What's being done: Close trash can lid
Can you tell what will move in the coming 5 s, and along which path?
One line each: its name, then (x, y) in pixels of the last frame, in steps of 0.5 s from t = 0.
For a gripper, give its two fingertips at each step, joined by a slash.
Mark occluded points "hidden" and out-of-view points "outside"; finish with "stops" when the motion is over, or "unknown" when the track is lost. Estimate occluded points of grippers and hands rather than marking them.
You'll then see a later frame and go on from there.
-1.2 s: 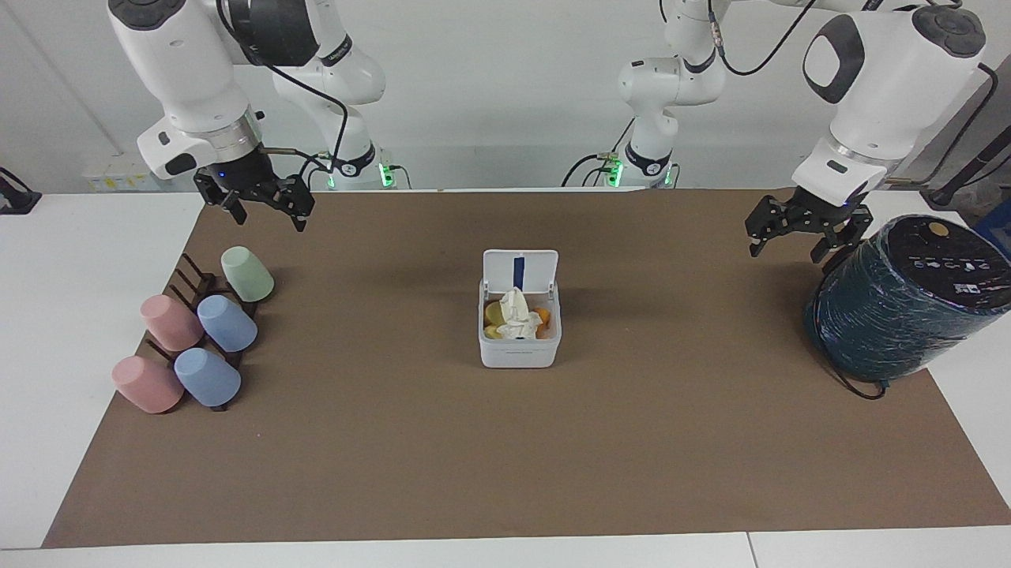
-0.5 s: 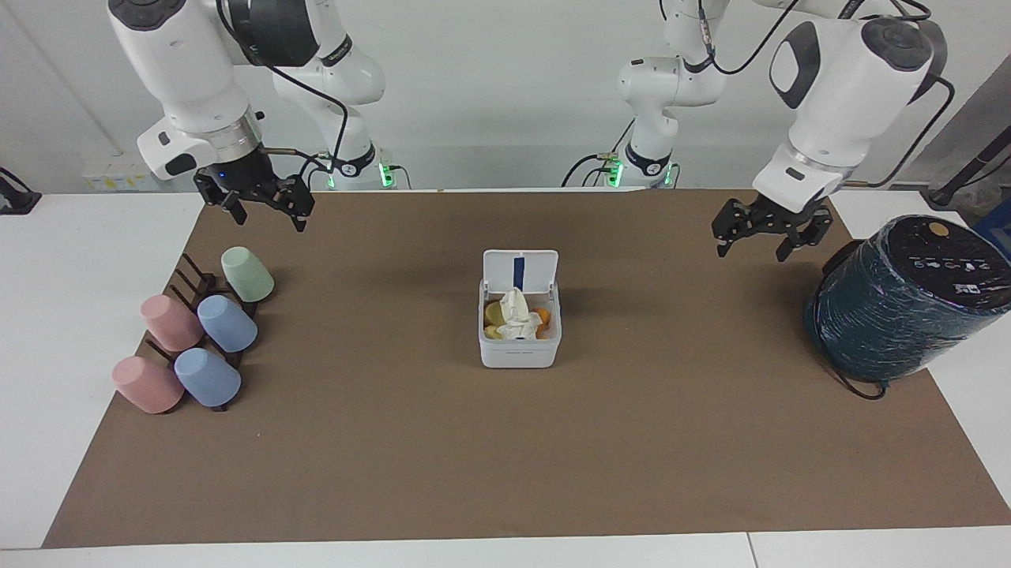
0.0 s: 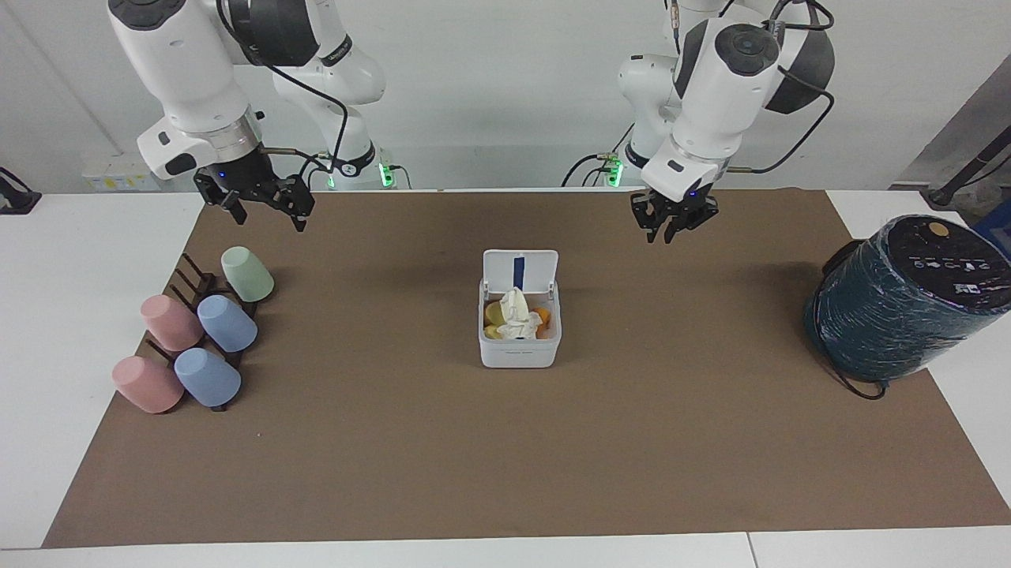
white trash can lid: (520, 271) (520, 271) (520, 272) (520, 276) (520, 293) (520, 307) stops
robot's left gripper: (651, 239)/(669, 240) (584, 228)/(590, 228) (535, 240)/(537, 240) (515, 270)/(517, 270) (516, 293)/(517, 293) (509, 314)/(510, 314) (509, 317)/(510, 317) (513, 316)/(514, 316) (573, 315)/(573, 315) (666, 308)/(666, 308) (726, 274)/(728, 275)

